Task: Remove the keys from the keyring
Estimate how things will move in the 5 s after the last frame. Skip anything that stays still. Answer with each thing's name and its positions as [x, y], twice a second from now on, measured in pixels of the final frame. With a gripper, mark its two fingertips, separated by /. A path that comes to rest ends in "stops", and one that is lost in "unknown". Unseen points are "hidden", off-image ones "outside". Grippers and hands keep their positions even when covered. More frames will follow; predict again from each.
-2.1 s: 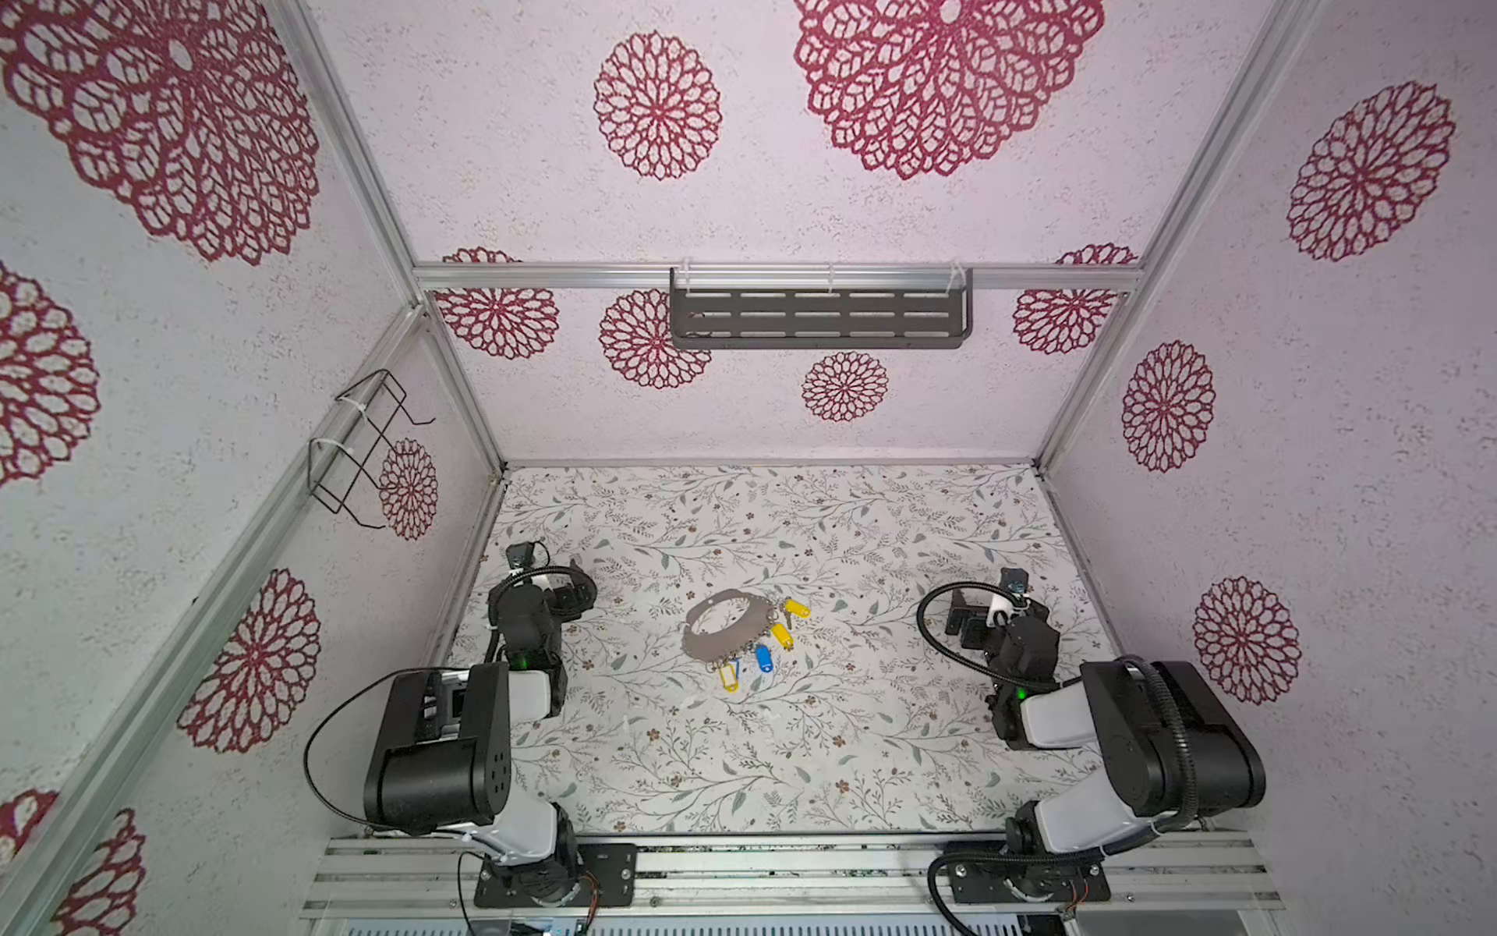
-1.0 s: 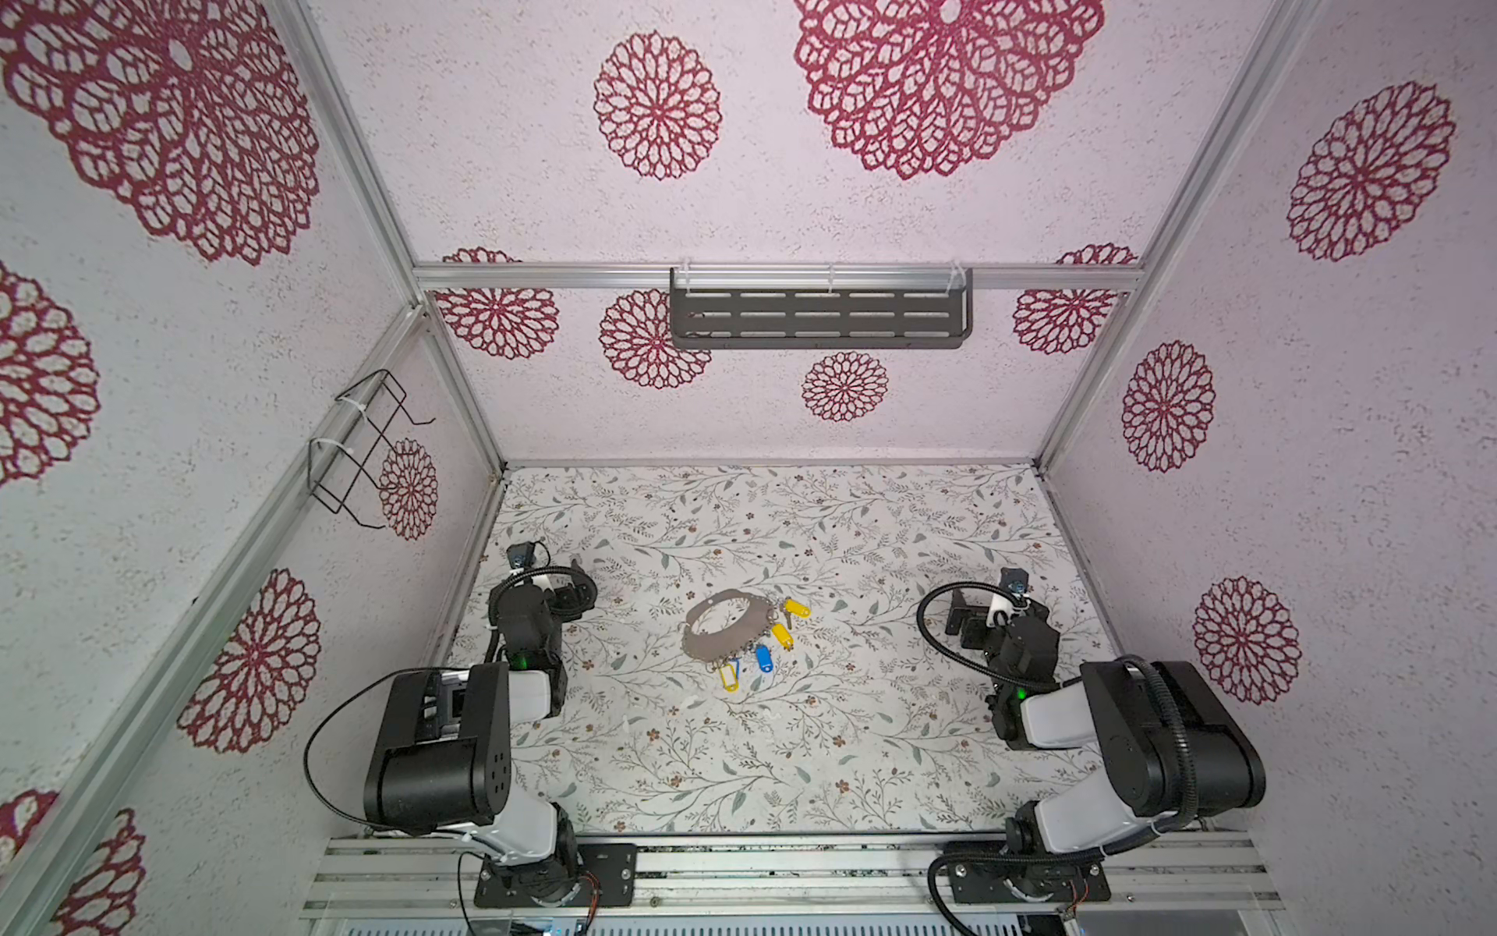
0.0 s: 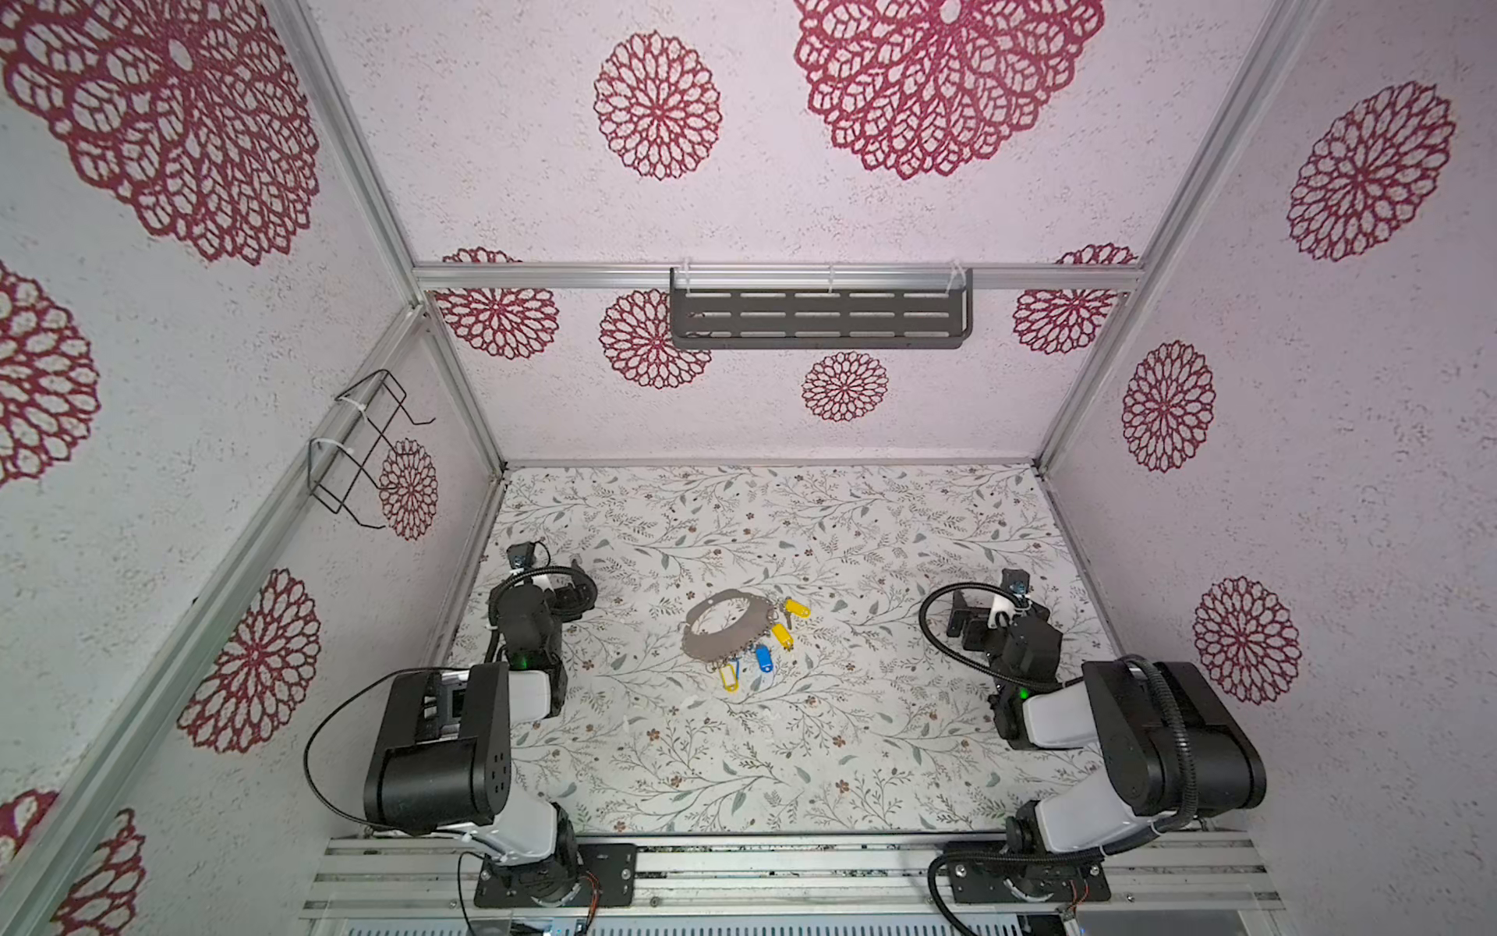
robot's left gripper: [516, 578]/[573, 565] [516, 578]/[573, 565] [524, 542]/[586, 527] [548, 594]/[606, 572] [583, 583]/[633, 557] [645, 524]/[703, 524] [731, 526]/[775, 548] [770, 583]/[783, 602] [763, 593]/[773, 613] [766, 583]/[774, 600] [768, 596]/[773, 607]
robot's right gripper: [958, 593]/[1016, 596] [958, 594]/[1016, 598] [949, 547]/[1011, 556] [970, 618]/[1022, 651] [948, 600]/[999, 624] [896, 596]/[945, 613] [918, 600]/[969, 622] [910, 593]/[960, 613] stops

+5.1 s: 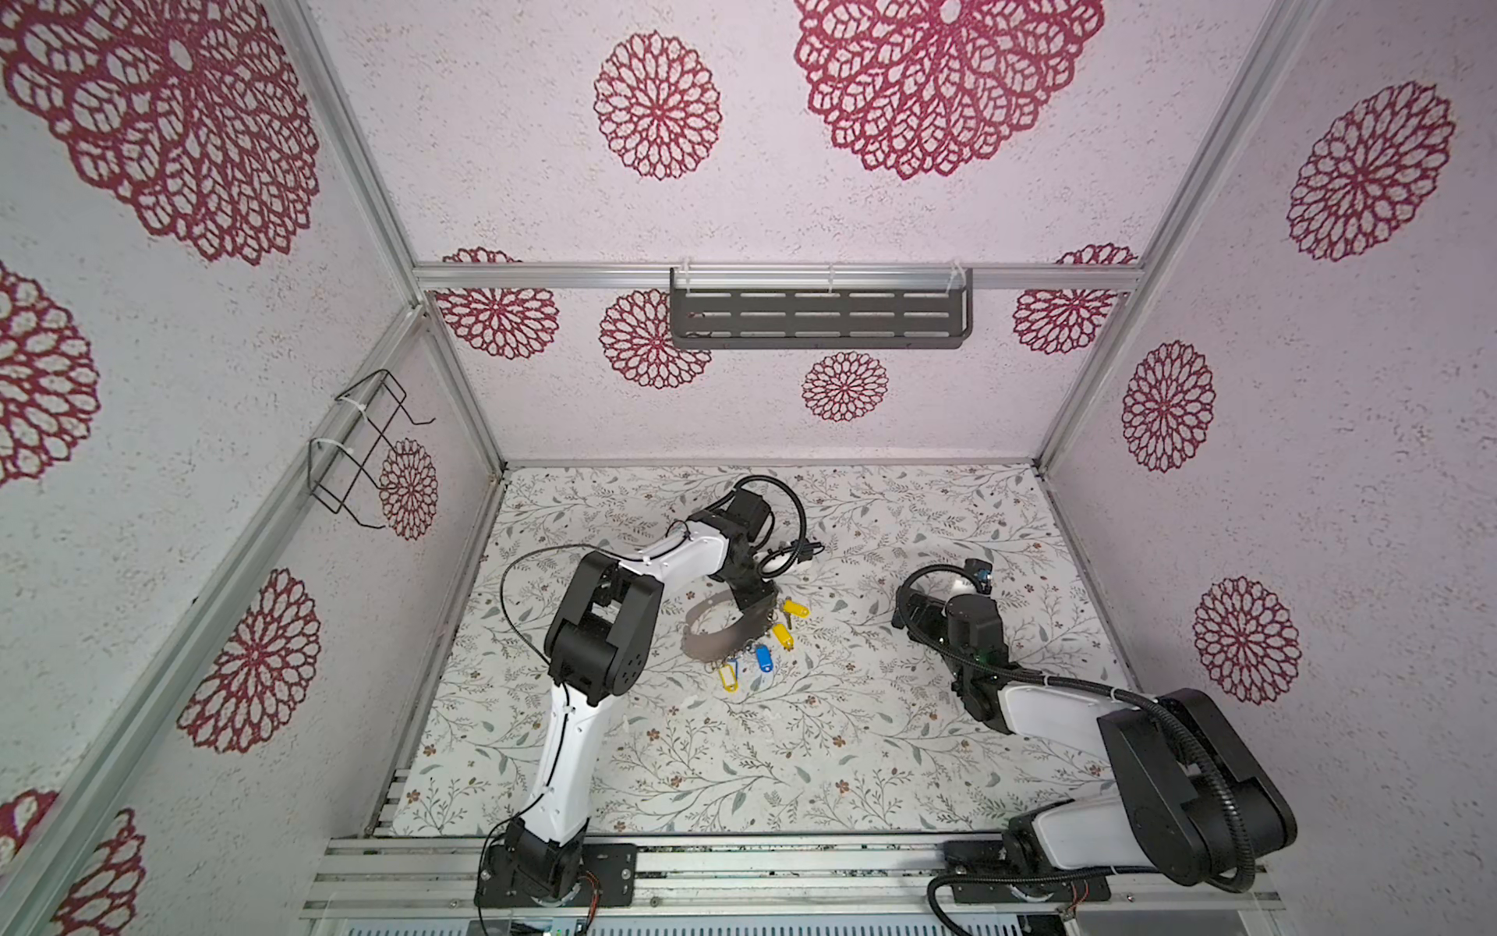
grey metal keyring with yellow and blue tagged keys: [737, 632] [739, 629] [739, 625] [753, 618] [794, 634] [801, 657] [801, 655] [812, 653] [814, 648] [813, 639] [801, 632]
robot's left gripper: [769, 597]/[774, 607] [772, 602]/[772, 603] [769, 589]/[770, 589] [762, 586]/[763, 587] [800, 599]/[800, 600] [809, 607]/[810, 608] [811, 607]/[811, 608] [811, 607]/[811, 608] [810, 605]/[810, 605] [802, 592]/[807, 600] [683, 530]/[728, 527]
robot's right gripper: [902, 590]/[951, 607] [900, 591]/[949, 607] [900, 593]/[950, 609] [903, 606]/[953, 622] [889, 568]/[922, 575] [819, 585]/[825, 582] [813, 584]/[816, 581] [820, 593]/[828, 583] [810, 602]/[813, 599] [812, 597]/[812, 597] [819, 592]/[820, 591]

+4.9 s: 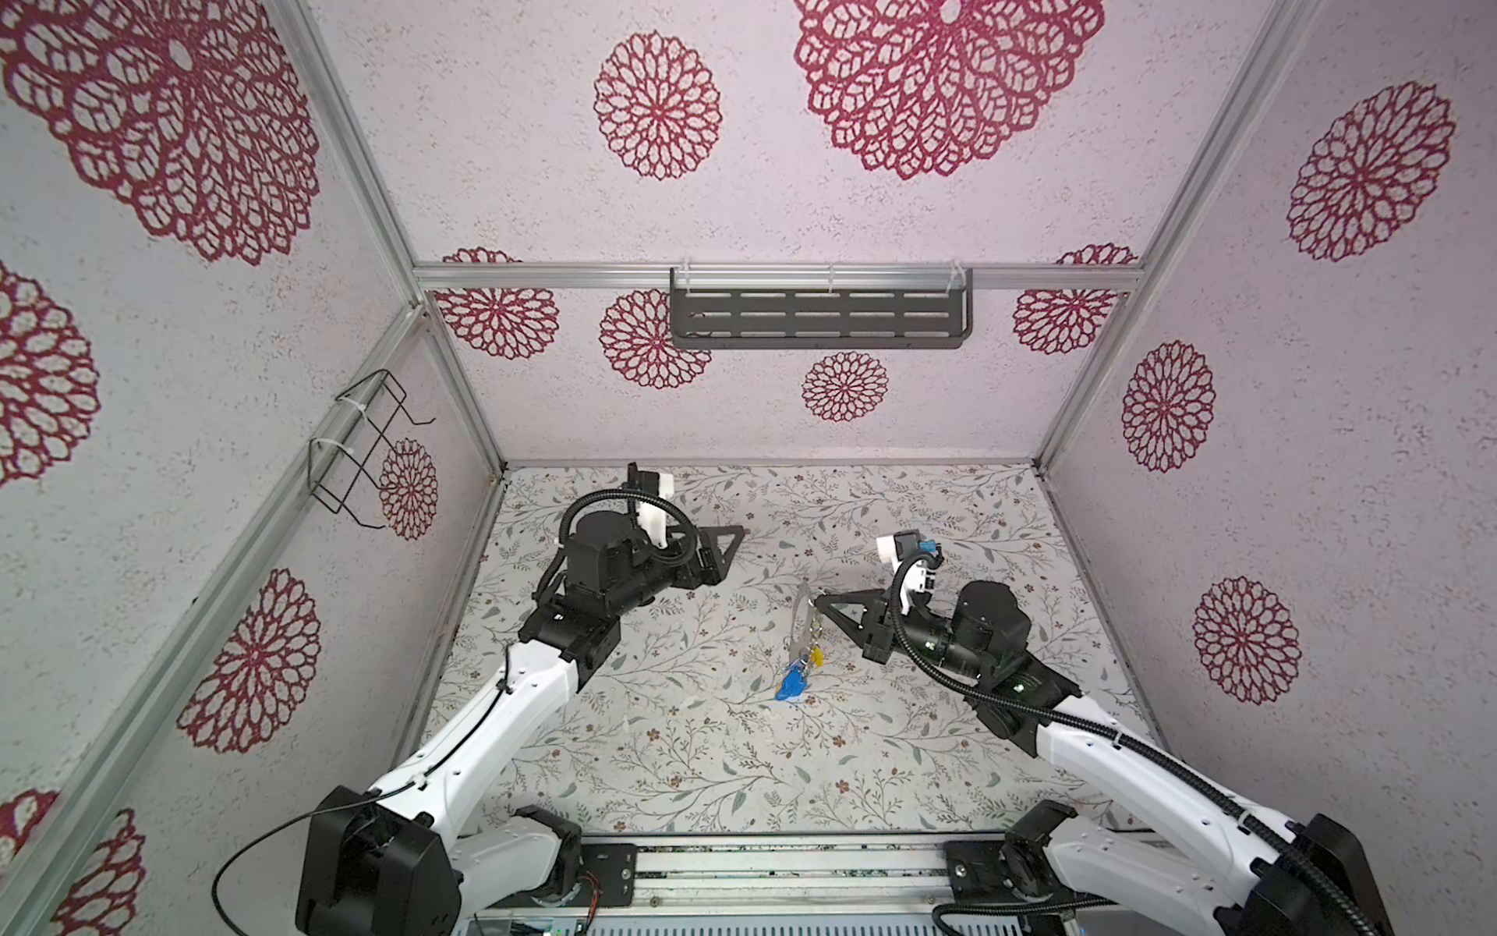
grey metal keyring with yellow and blue tagged keys: [800, 639] [805, 604] [804, 580] [801, 592] [799, 601] [806, 601] [818, 609] stops
robot's left gripper: [698, 531]/[742, 532] [713, 546]/[728, 542] [771, 540]/[778, 540] [792, 538]/[796, 539] [805, 540]/[806, 540] [810, 542]/[811, 542] [818, 562]/[818, 562] [820, 567]/[821, 567] [814, 554]/[814, 554] stops
robot's right gripper: [818, 600]/[818, 600] [821, 558]/[821, 558] [814, 543]/[814, 543] [810, 549]/[810, 549] [808, 551]/[808, 551] [820, 557]/[822, 555] stops

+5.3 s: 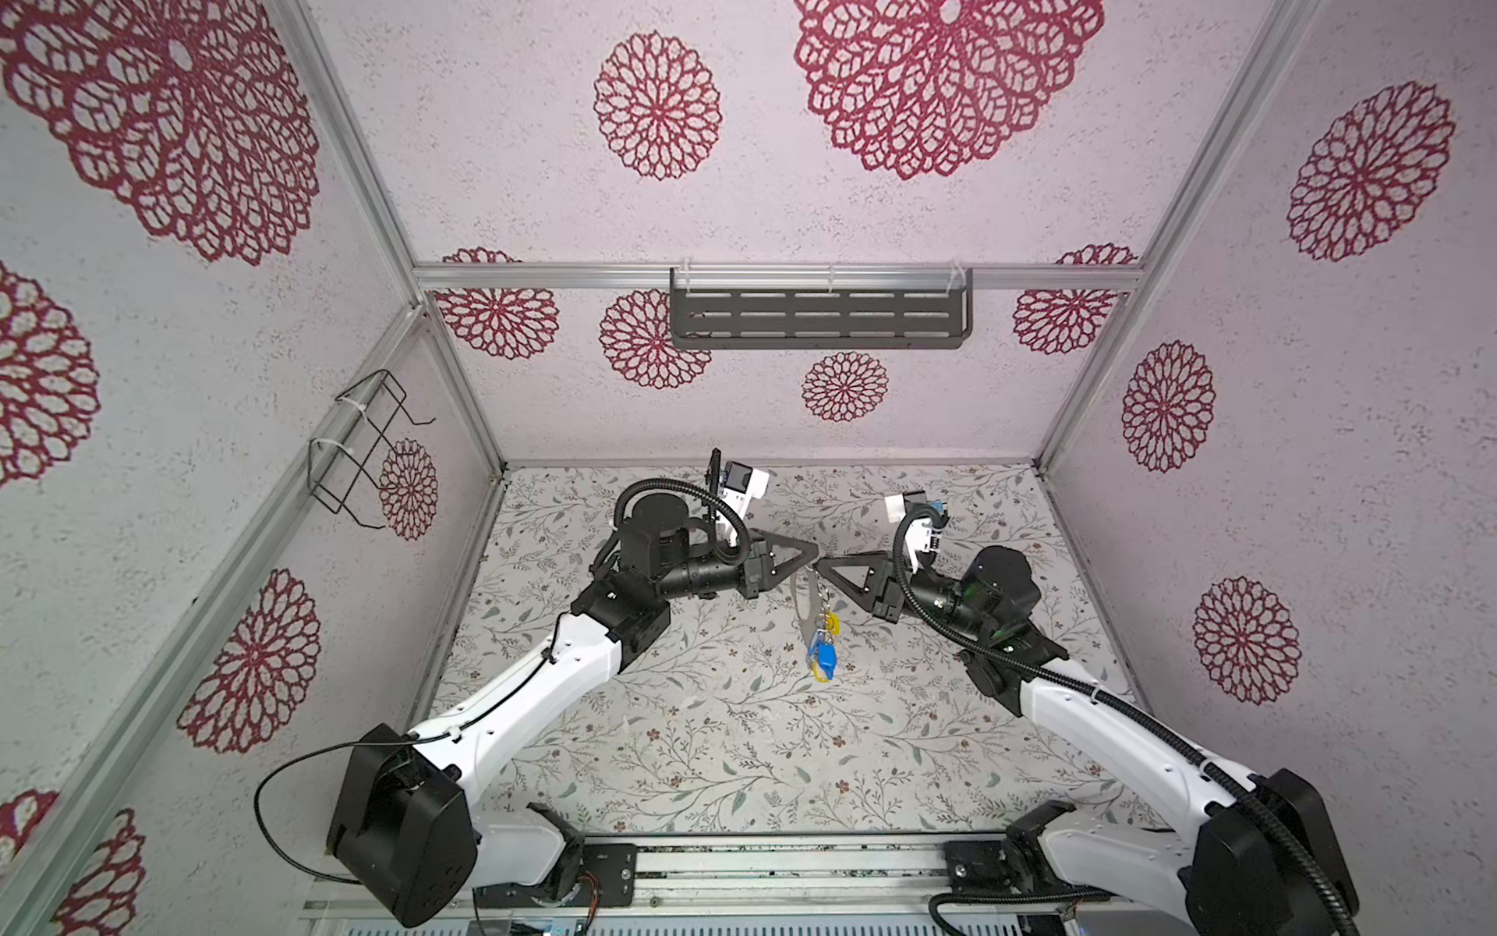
grey metal keyring with yellow and blue tagged keys: [814, 618] [806, 604] [801, 601] [799, 583] [807, 585] [817, 600] stops
robot's left gripper: [816, 551]/[816, 551] [815, 549]/[816, 550] [774, 538]/[776, 538] [793, 540]/[799, 541] [804, 537]/[805, 537] [807, 552]/[808, 552] [813, 558]/[814, 558] [811, 556]/[812, 557] [808, 549]/[809, 549] [815, 560]/[816, 560] [817, 564]/[818, 565]
robot's right gripper: [819, 564]/[819, 562] [815, 559]/[815, 559] [825, 541]/[825, 541] [815, 534]/[815, 534] [811, 536]/[811, 536] [817, 556]/[818, 554] [820, 564]/[824, 562] [815, 563]/[816, 563] [811, 557]/[813, 557] [837, 543]/[840, 542] [821, 556]/[823, 555]

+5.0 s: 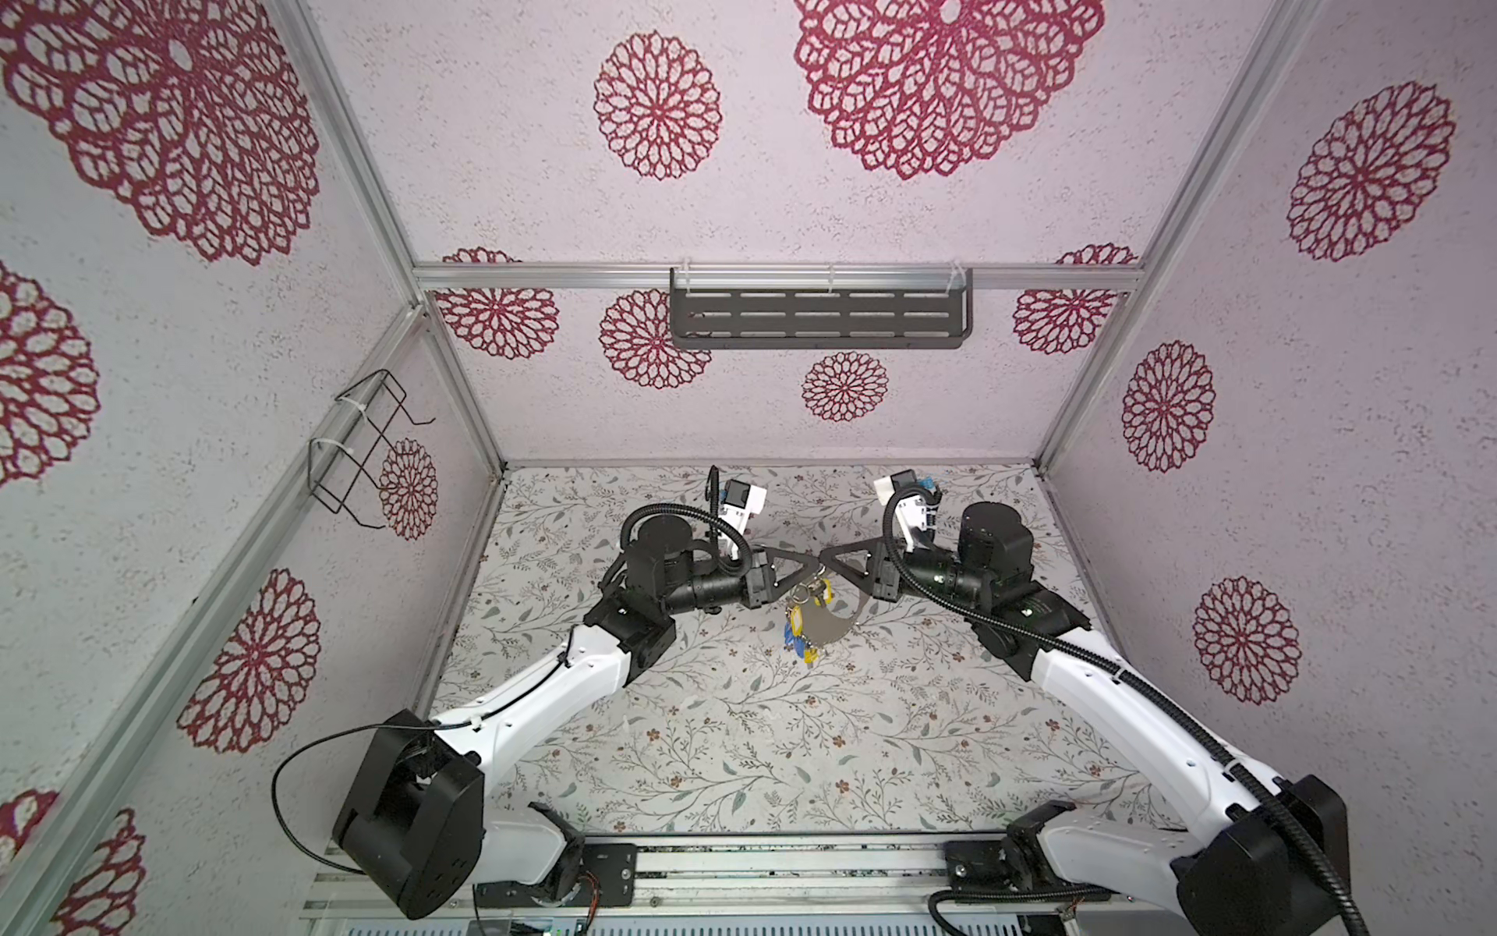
grey metal keyring with yellow and blue tagged keys: [823, 608] [822, 609] [818, 607] [817, 596] [818, 595] [817, 596] [816, 597] [813, 592] [808, 586] [803, 599] [786, 612]
robot's right gripper: [820, 556]/[823, 555] [819, 558]/[820, 558] [825, 554]/[832, 553] [819, 553]/[822, 555] [818, 548]/[821, 551] [818, 549]/[822, 551] [816, 550]/[821, 552] [812, 543]/[814, 545] [806, 539]/[807, 540] [804, 551]/[805, 551] [818, 585]/[847, 574]

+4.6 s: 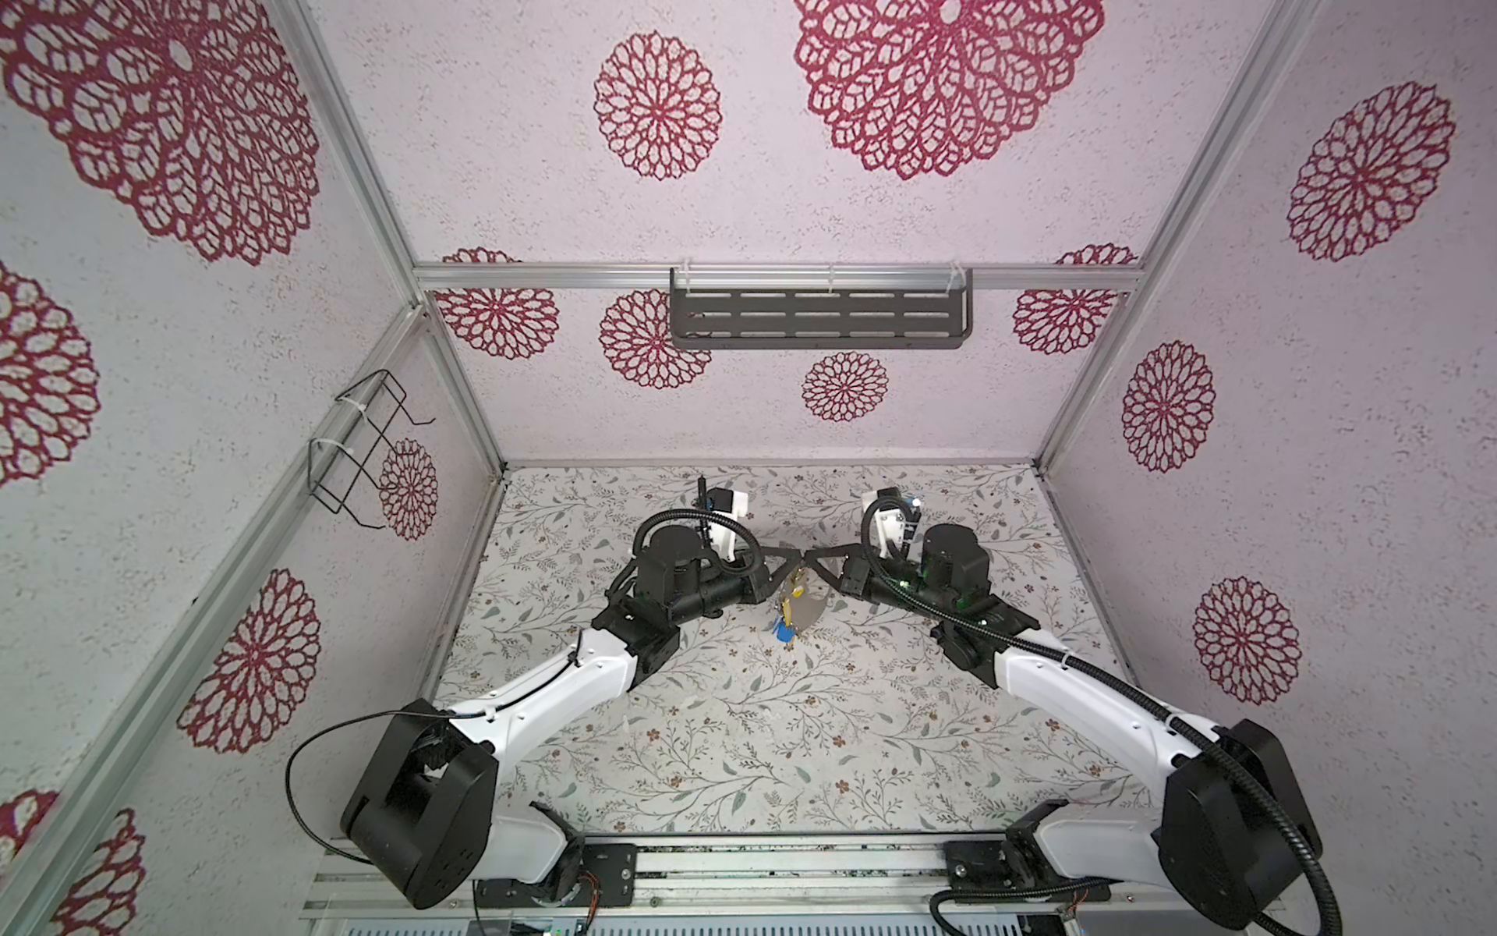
robot's left gripper: [799, 557]/[800, 557] [794, 576]/[795, 576] [796, 574]/[796, 575] [788, 559]/[789, 559] [785, 556]/[786, 556] [787, 555]/[788, 555] [787, 553]/[788, 553] [786, 554]/[787, 554] [763, 556]/[785, 556] [755, 540]/[771, 543] [773, 548]/[781, 561]
robot's right gripper: [806, 556]/[806, 556] [816, 594]/[845, 580] [801, 604]/[820, 587] [824, 586]/[846, 577] [815, 589]/[829, 580] [786, 580]/[797, 570] [789, 581]/[793, 578] [805, 580]/[805, 580] [820, 553]/[821, 552] [816, 559]/[817, 558] [810, 568]/[810, 567]

